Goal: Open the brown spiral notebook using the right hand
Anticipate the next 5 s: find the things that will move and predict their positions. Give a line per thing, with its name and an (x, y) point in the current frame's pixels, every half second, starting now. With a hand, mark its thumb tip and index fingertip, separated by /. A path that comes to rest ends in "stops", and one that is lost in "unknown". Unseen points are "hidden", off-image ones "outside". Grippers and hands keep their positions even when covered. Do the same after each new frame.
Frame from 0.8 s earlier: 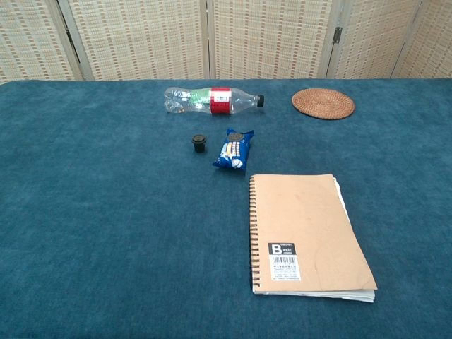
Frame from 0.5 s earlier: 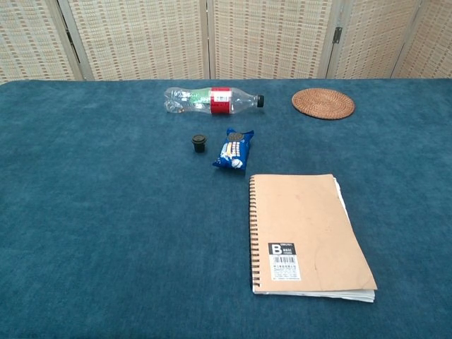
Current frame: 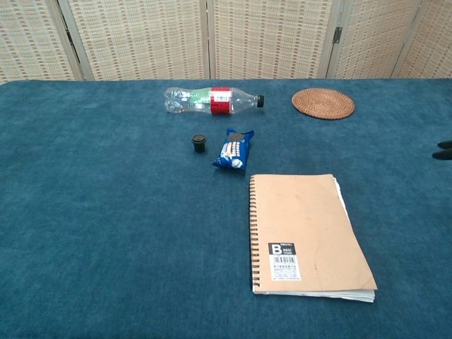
brown spiral notebook: (306, 237) (306, 237) (306, 237) (306, 237) (305, 237) (305, 234) (302, 231) (281, 230) (254, 230) stops
black and silver robot hand: (451, 227)/(433, 155) (407, 237)/(364, 166) (383, 237)/(344, 170) (360, 239)/(323, 174) (352, 235)/(319, 170) (340, 228)/(303, 164) (307, 211)/(266, 141) (256, 194)/(217, 118) (235, 189)/(199, 115) (305, 177)/(269, 99) (391, 167)/(353, 86)

